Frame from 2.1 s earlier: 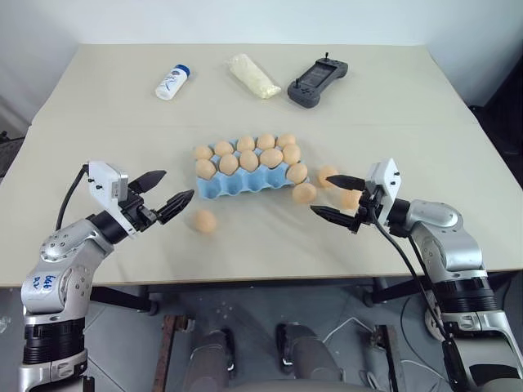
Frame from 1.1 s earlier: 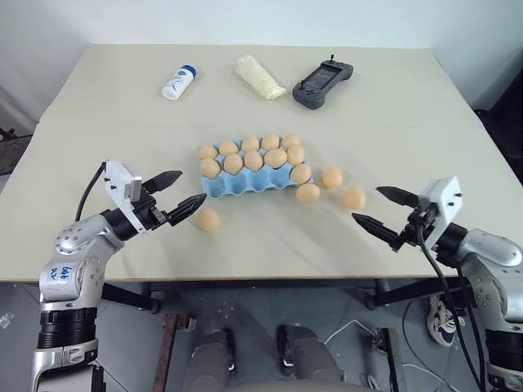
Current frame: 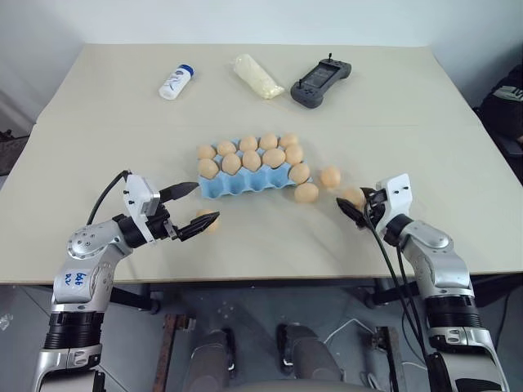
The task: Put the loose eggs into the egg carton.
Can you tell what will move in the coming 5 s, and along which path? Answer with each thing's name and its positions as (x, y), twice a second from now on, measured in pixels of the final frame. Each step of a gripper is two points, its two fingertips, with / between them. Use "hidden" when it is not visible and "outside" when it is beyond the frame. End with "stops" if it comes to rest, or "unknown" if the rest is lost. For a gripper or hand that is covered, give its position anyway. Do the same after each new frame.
brown egg: (353, 198) (333, 189) (304, 180) (275, 171) (275, 171) (275, 171) (276, 171) (276, 171) (275, 170) (275, 170) hidden
brown egg: (306, 193) (305, 192) (303, 192) (302, 191) (302, 191) (302, 191) (302, 191) (302, 191) (298, 189) (288, 183) (258, 166)
left gripper: (199, 184)/(220, 212) (198, 183)/(219, 211) (197, 182)/(219, 209) (196, 180)/(218, 208) (197, 187)/(218, 216) (199, 193)/(219, 224) (200, 198)/(219, 230) (198, 197)/(218, 228) (197, 196)/(217, 226) stops
right gripper: (360, 188)/(336, 198) (337, 179)/(314, 190) (305, 167)/(283, 184) (273, 155)/(252, 177) (290, 165)/(269, 188) (312, 179)/(291, 202) (324, 186)/(303, 208) (308, 176)/(287, 197) (298, 175)/(281, 194) (283, 171)/(271, 186) (254, 153)/(239, 169)

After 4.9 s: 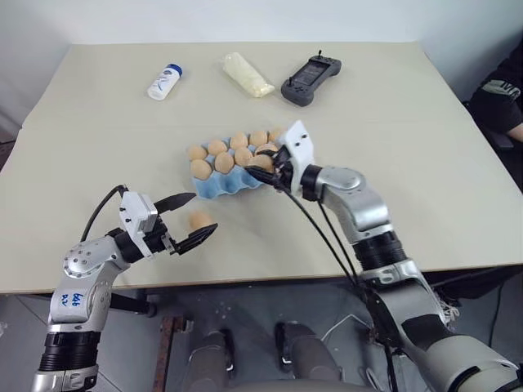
brown egg: (261, 165) (249, 172) (252, 176) (253, 177) (255, 177) (257, 177) (253, 177) (249, 177) hidden hidden (249, 177)
brown egg: hidden hidden hidden (324, 176) (326, 176) (328, 176) (324, 160) (319, 139) (259, 152) (224, 166) (229, 184)
left gripper: (197, 194)/(217, 224) (195, 193)/(217, 221) (198, 192)/(219, 221) (201, 191)/(221, 221) (202, 189)/(221, 220) (200, 194)/(221, 225) (197, 198)/(218, 229) (194, 199)/(215, 229) (192, 198)/(214, 227) (190, 197)/(213, 227) (178, 194)/(205, 222)
right gripper: (257, 154)/(244, 167) (244, 149)/(222, 174) (299, 165)/(278, 189) (365, 186)/(344, 210) (365, 166)/(340, 183) (342, 155)/(316, 167) (333, 146)/(309, 158) (325, 131)/(302, 142) (265, 143)/(245, 156) (228, 149)/(209, 168) (243, 140)/(222, 166)

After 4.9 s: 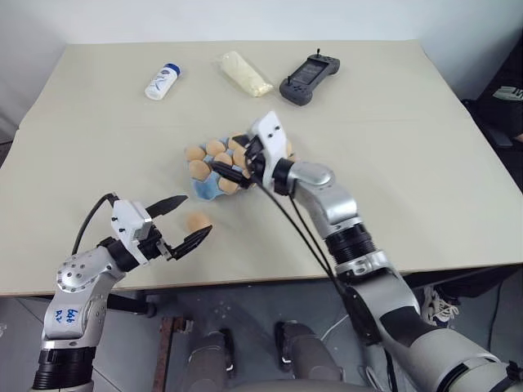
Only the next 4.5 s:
brown egg: hidden (270, 170) (272, 170) (273, 170) (276, 170) (277, 170) (277, 170) (281, 170) stops
brown egg: (249, 177) (249, 177) (251, 177) (253, 177) (256, 177) (257, 177) (257, 177) (261, 177) stops
brown egg: (229, 184) (228, 184) (230, 184) (231, 183) (235, 182) (235, 182) (235, 182) (239, 181) stops
brown egg: (198, 223) (198, 223) (200, 223) (201, 222) (203, 221) (208, 219) (212, 184) (218, 172) (217, 181) (217, 184)
left gripper: (188, 196)/(212, 225) (140, 188)/(176, 208) (118, 208)/(159, 215) (162, 209)/(201, 214) (184, 213)/(222, 219) (193, 213)/(224, 219) (197, 181)/(228, 185) (204, 171)/(234, 174) (197, 165)/(233, 172) (187, 182)/(218, 199)
right gripper: (231, 138)/(208, 163) (290, 147)/(277, 180) (303, 173)/(302, 207) (299, 171)/(302, 206) (299, 173)/(303, 207) (303, 172)/(306, 207) (305, 171)/(306, 205) (305, 171)/(306, 204) (308, 171)/(308, 203) (310, 167)/(309, 199)

